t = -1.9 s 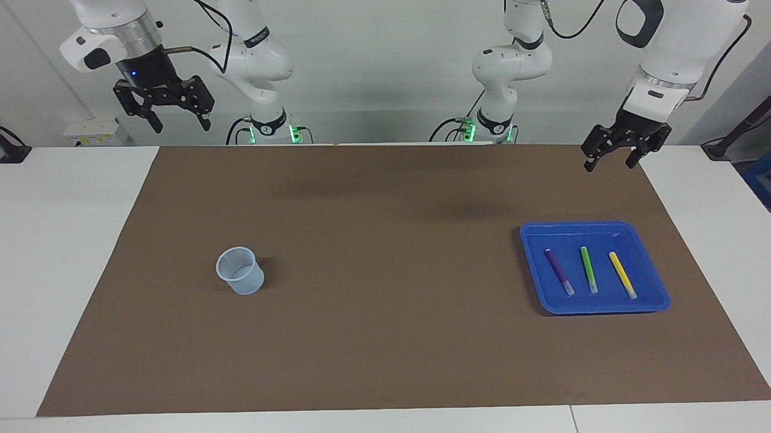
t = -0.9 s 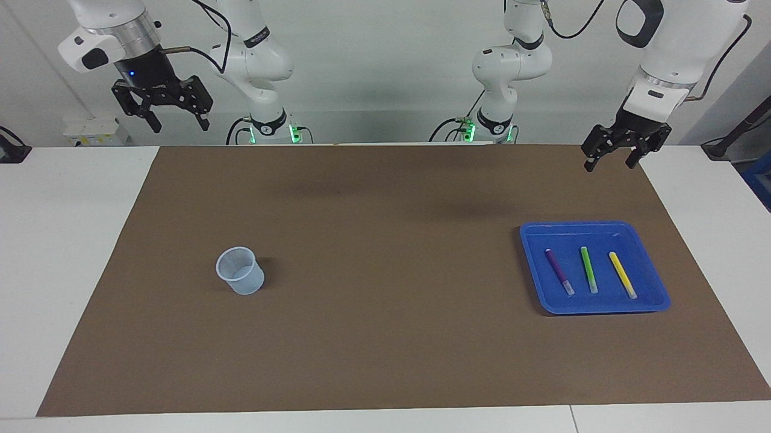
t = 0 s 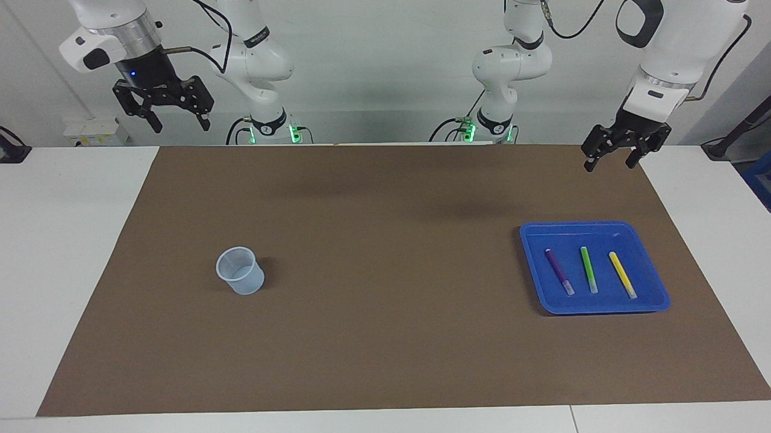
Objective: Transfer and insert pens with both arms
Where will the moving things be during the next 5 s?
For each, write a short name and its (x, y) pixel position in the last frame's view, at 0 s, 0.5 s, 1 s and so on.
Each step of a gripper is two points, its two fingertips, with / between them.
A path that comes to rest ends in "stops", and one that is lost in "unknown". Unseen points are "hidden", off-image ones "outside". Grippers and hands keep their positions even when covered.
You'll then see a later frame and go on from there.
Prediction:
robot's left gripper: (590, 169)/(629, 165) (590, 169)/(629, 165) (591, 169)/(629, 165) (597, 168)/(635, 164) (596, 170)/(633, 166) (593, 177)/(629, 172) (591, 189)/(626, 185) (574, 213)/(607, 210) (564, 234)/(598, 232) (561, 261)/(593, 258) (556, 269)/(587, 265)
robot's right gripper: (164, 126)/(208, 124) (169, 119)/(212, 117) (170, 117)/(212, 115) (170, 117)/(213, 115) (172, 125)/(214, 123) (174, 143)/(216, 141) (178, 161)/(219, 159) (195, 185)/(236, 184) (202, 192)/(241, 192) (220, 200)/(259, 197) (266, 217)/(303, 211)

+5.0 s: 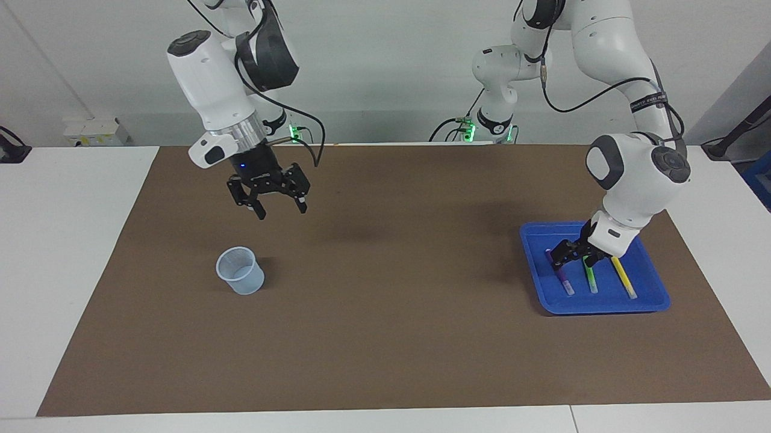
purple pen: (559, 272) (559, 272) (559, 272) (559, 272) (559, 272) (556, 273) (556, 272) (564, 262) (561, 255) (526, 245) (498, 240)
robot's left gripper: (556, 269)/(587, 265) (551, 273)/(580, 269) (545, 273)/(572, 270) (543, 273)/(567, 270) (541, 270)/(561, 267) (547, 269)/(555, 267) (548, 268)/(553, 268) (558, 252)/(564, 252) (546, 245)/(551, 244) (514, 240)/(515, 237) (489, 239)/(489, 234)
robot's right gripper: (265, 217)/(303, 211) (319, 226)/(356, 218) (353, 237)/(388, 227) (361, 225)/(398, 213) (363, 228)/(400, 215) (362, 229)/(399, 215) (360, 230)/(397, 216) (355, 229)/(392, 215) (380, 216)/(416, 208) (400, 208)/(435, 201) (412, 208)/(442, 204)

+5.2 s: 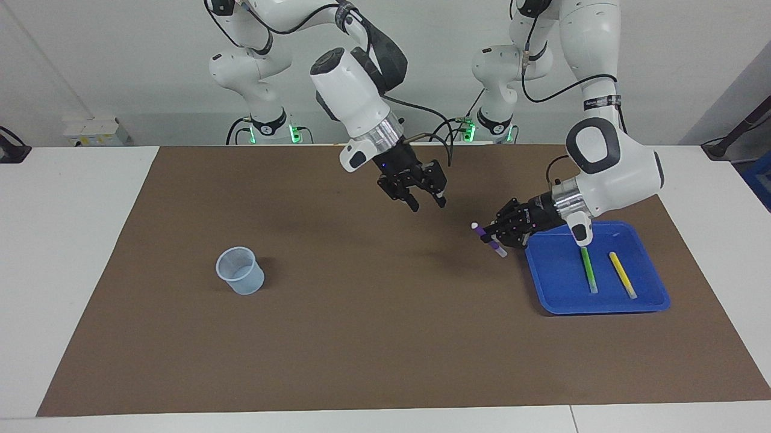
purple pen: (489, 239) (458, 243) (444, 238) (438, 236) (435, 236) (433, 237) (428, 240) (425, 241) (423, 243) (416, 244) (406, 246)
robot's left gripper: (480, 242)/(479, 236) (453, 245)/(452, 240) (439, 240)/(438, 235) (430, 237)/(429, 231) (430, 237)/(430, 231) (430, 237)/(429, 231) (438, 246)/(434, 217) (455, 244)/(456, 217) (485, 243)/(502, 225) (536, 247)/(565, 239) (569, 254)/(604, 252)
robot's right gripper: (419, 210)/(443, 206) (420, 220)/(444, 215) (419, 226)/(441, 220) (418, 229)/(436, 224) (421, 231)/(427, 229) (421, 231)/(427, 229) (417, 234)/(423, 232) (411, 238)/(418, 236) (411, 238)/(418, 236) (404, 242)/(410, 239) (388, 244)/(395, 241)

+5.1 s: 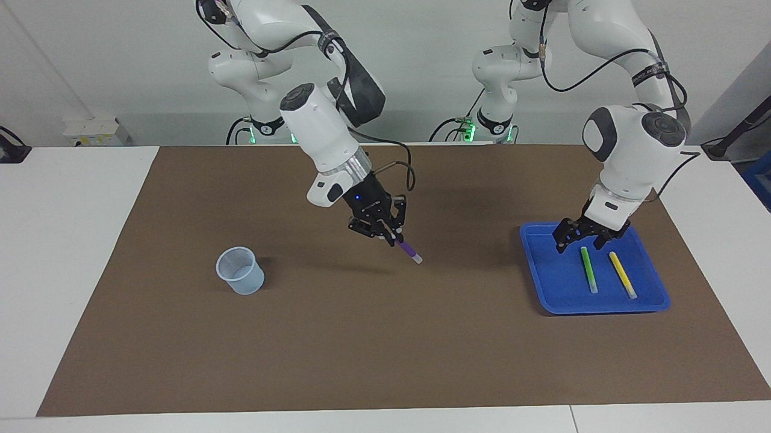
purple pen: (405, 247) (378, 243) (347, 241) (306, 243) (251, 250) (232, 247) (225, 245) (228, 242) (229, 246) (243, 261) (243, 268)
robot's left gripper: (572, 256)/(608, 255) (577, 268)/(611, 269) (578, 270)/(608, 269) (572, 269)/(601, 267) (573, 267)/(599, 265) (578, 269)/(597, 268) (576, 272)/(594, 272) (579, 271)/(587, 271) stops
robot's right gripper: (386, 244)/(393, 241) (368, 239)/(375, 236) (339, 237)/(346, 233) (287, 238)/(294, 235) (234, 245)/(241, 243) (214, 243)/(221, 242) (211, 241)/(218, 239) (213, 238)/(220, 236) (213, 241)/(220, 239) (204, 244)/(227, 238) (218, 244)/(246, 238)

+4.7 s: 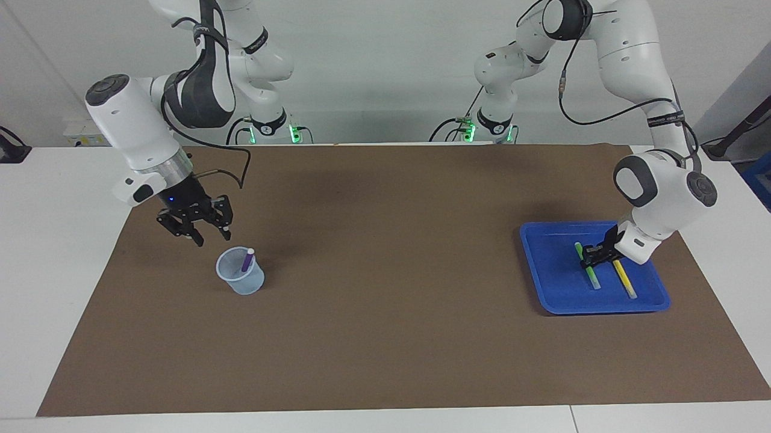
green pen: (588, 266) (582, 265) (565, 254) (542, 245) (510, 237) (481, 232) (453, 230) (436, 231) (428, 227) stops
robot's left gripper: (583, 267)/(588, 267) (580, 267)/(585, 266) (566, 257)/(570, 256) (537, 247)/(540, 245) (510, 241)/(512, 237) (475, 235)/(476, 231) (453, 234)/(453, 229) (432, 235)/(432, 230) (429, 233)/(429, 228) (422, 229)/(422, 224) (423, 230)/(423, 225)
robot's right gripper: (204, 244)/(229, 238) (236, 243)/(264, 237) (266, 237)/(295, 230) (295, 229)/(322, 223) (333, 222)/(359, 219) (374, 217)/(397, 216) (387, 215)/(409, 215) (403, 209)/(424, 210) (406, 211)/(426, 213) (411, 214)/(425, 214) (414, 216)/(420, 215)

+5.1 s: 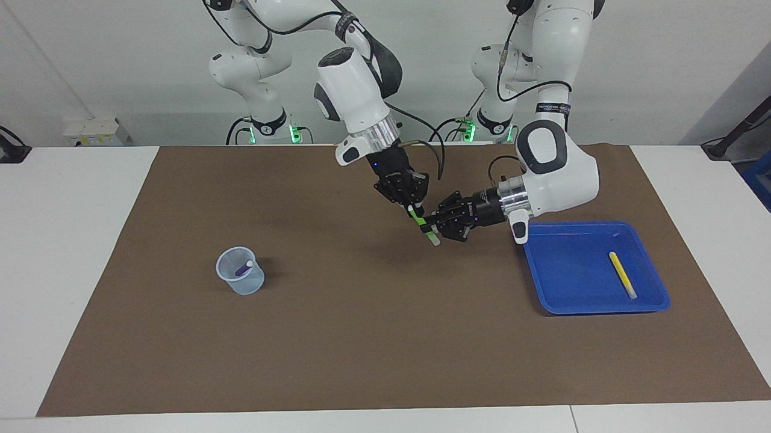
green pen: (424, 225) (420, 228) (380, 239) (330, 246) (293, 252) (255, 256) (234, 255) (231, 253) (233, 252) (239, 269) (241, 277)
robot's left gripper: (423, 230)/(423, 225) (425, 237)/(424, 215) (455, 242)/(462, 219) (499, 242)/(514, 226) (526, 243)/(551, 235) (572, 253)/(607, 251) (585, 268)/(619, 267) (601, 265)/(634, 263) (606, 264)/(637, 261) (606, 267)/(633, 265) (612, 274)/(632, 273)
robot's right gripper: (414, 216)/(420, 215) (411, 218)/(417, 218) (377, 230)/(384, 230) (317, 236)/(324, 235) (278, 247)/(285, 246) (239, 248)/(247, 248) (228, 243)/(236, 244) (222, 243)/(230, 243) (228, 242)/(236, 242) (223, 240)/(242, 240) (221, 236)/(249, 236)

